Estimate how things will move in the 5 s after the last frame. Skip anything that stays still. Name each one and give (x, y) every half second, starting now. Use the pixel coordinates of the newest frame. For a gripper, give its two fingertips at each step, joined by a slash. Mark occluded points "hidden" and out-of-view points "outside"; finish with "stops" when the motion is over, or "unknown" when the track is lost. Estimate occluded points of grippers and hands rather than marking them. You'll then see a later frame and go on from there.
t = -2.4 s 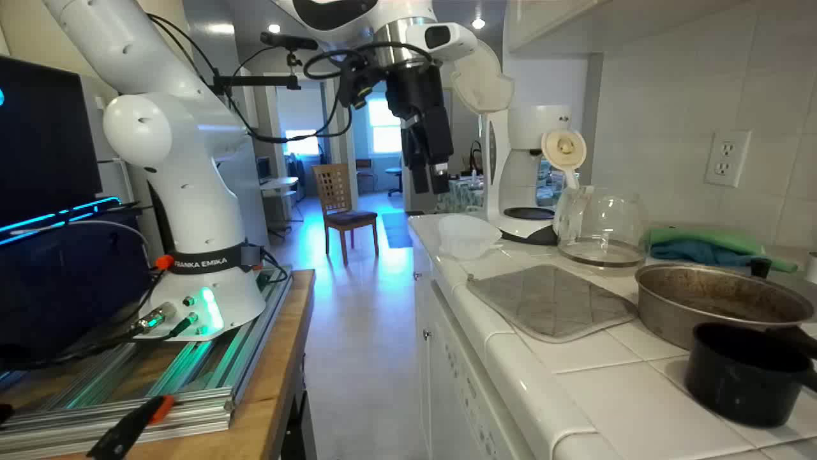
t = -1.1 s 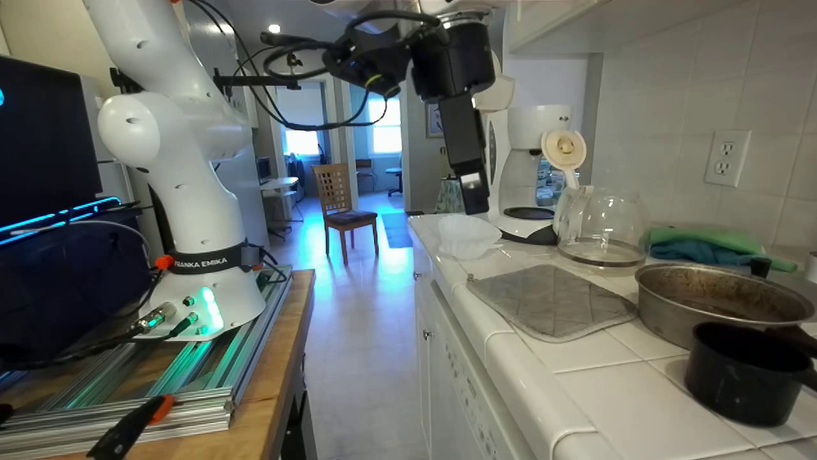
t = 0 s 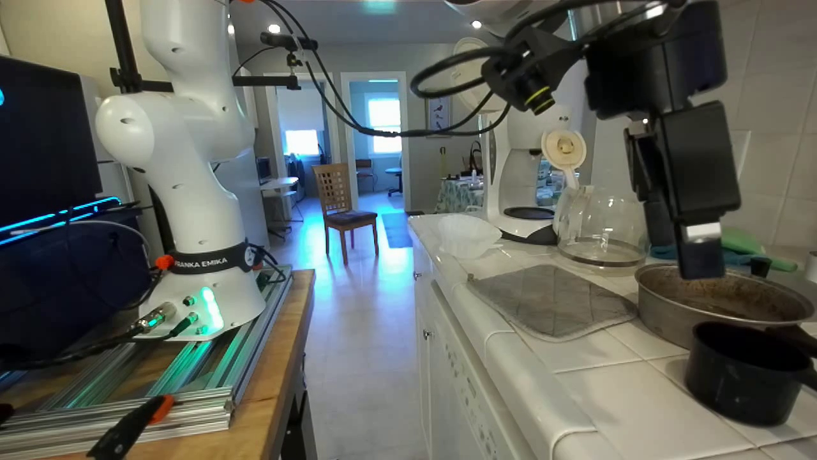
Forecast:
black measuring cup: (749, 373) (749, 373) (749, 373) (749, 373) (751, 374) (766, 378) (777, 331) (776, 299) (772, 269) (769, 240) (771, 231)
gripper: (698, 275)/(664, 244) (776, 338)/(732, 283) (794, 384)/(744, 320) (796, 423)/(749, 356) (793, 414)/(772, 385) (784, 402)/(782, 398) (803, 353)/(800, 350) outside/(815, 256) (807, 218)/(804, 220) (800, 215)/(797, 218) (798, 203)/(795, 206)

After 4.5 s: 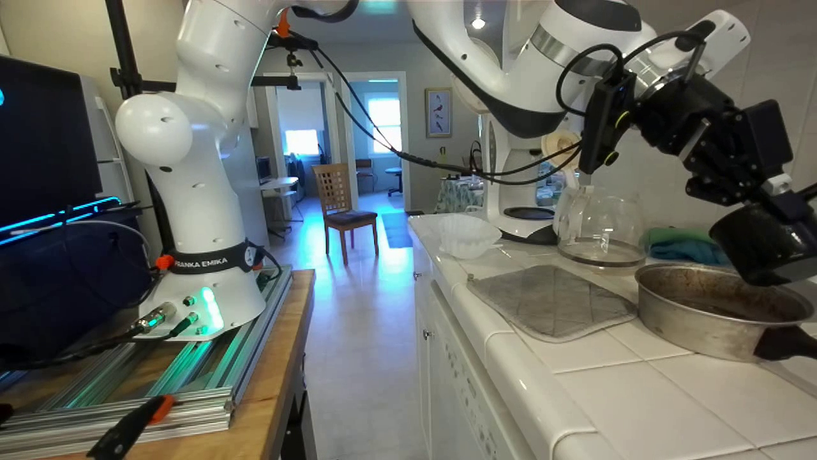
black measuring cup: (768, 238) (771, 231) (767, 222) (767, 208) (766, 194) (766, 175) (770, 139) (773, 155) (768, 191) (759, 200) (737, 209)
gripper: (800, 215)/(797, 217) (798, 202)/(795, 205) (783, 190)/(781, 194) (779, 177)/(777, 181) (771, 163)/(770, 166) (766, 144)/(765, 147) (772, 108)/(772, 112) (780, 119)/(780, 123) (771, 166)/(771, 170) (760, 173)/(760, 176) (747, 185)/(746, 187)

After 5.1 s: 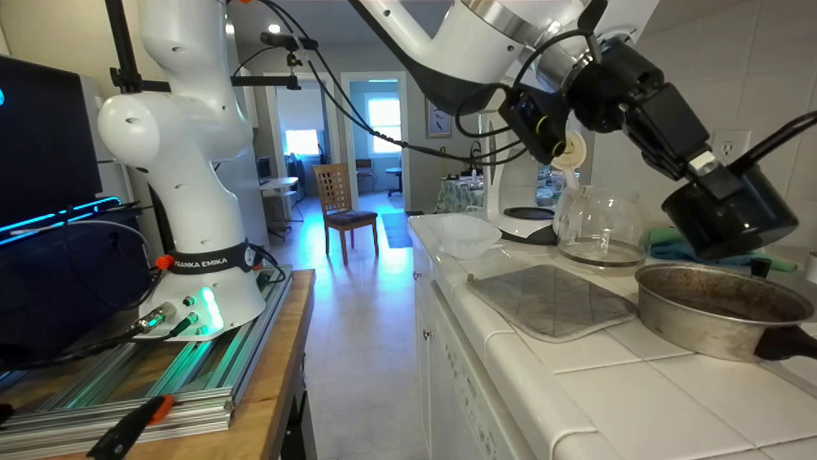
black measuring cup: (731, 211) (609, 250) (548, 263) (539, 270) (535, 278) (537, 284) stops
gripper: (734, 193)/(733, 195) (610, 249)/(609, 249) (546, 263)/(546, 262) (541, 270)/(540, 269) (538, 282)/(538, 280) (569, 269)/(563, 259) (623, 228)/(612, 212) (684, 225)/(663, 208) (724, 272)/(692, 248) (741, 300)/(704, 271) (737, 327)/(701, 294)

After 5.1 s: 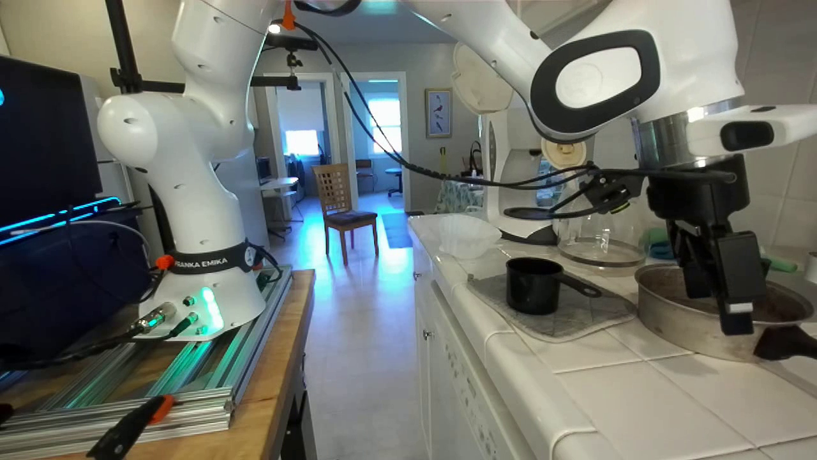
metal saucepan with black handle: (726, 310) (726, 310) (726, 310) (727, 309) (728, 307) (730, 305) (731, 302) (733, 301) (725, 289) (717, 273) (706, 247)
gripper: (736, 331)/(700, 298) (737, 341)/(717, 323) (745, 342)/(728, 326) (746, 336)/(741, 332) (746, 335)/(741, 330) (748, 327)/(744, 323) (750, 317)/(747, 314) (752, 314)/(749, 310) (748, 294)/(745, 291) (740, 277)/(737, 274) (732, 242)/(728, 240)

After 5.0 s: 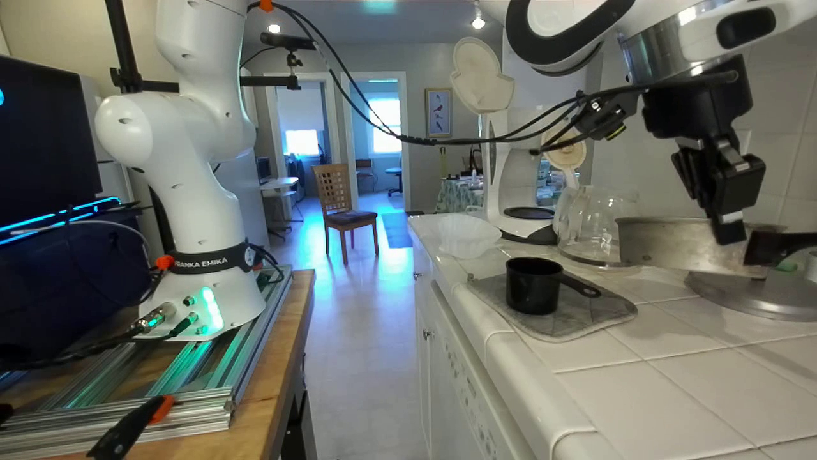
metal saucepan with black handle: (706, 247) (692, 200) (687, 169) (679, 163) (674, 163) (676, 162) (678, 158) (675, 152) (671, 149) (668, 148) (665, 147)
gripper: (732, 242)/(728, 240) (717, 191)/(713, 189) (719, 149)/(715, 149) (710, 140)/(706, 141) (702, 138)/(698, 139) (703, 131)/(699, 133) (702, 123)/(698, 126) (695, 113)/(691, 116) (689, 109)/(686, 112) (683, 104)/(680, 108) (675, 104)/(672, 108)

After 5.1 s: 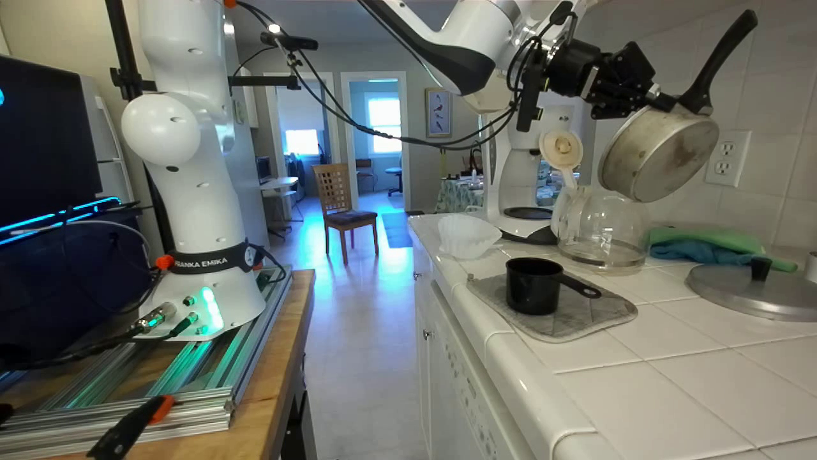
metal saucepan with black handle: (664, 147) (663, 145) (661, 142) (658, 135) (653, 127) (649, 119) (646, 112) (644, 103) (644, 97) (645, 108) (642, 119)
gripper: (672, 106)/(669, 109) (668, 105)/(666, 109) (667, 100)/(665, 103) (659, 91)/(657, 95) (653, 84)/(652, 88) (649, 74)/(647, 78) (643, 66)/(641, 71) (641, 54)/(640, 58) (640, 48)/(638, 52) (641, 59)/(639, 64) (639, 73)/(638, 77)

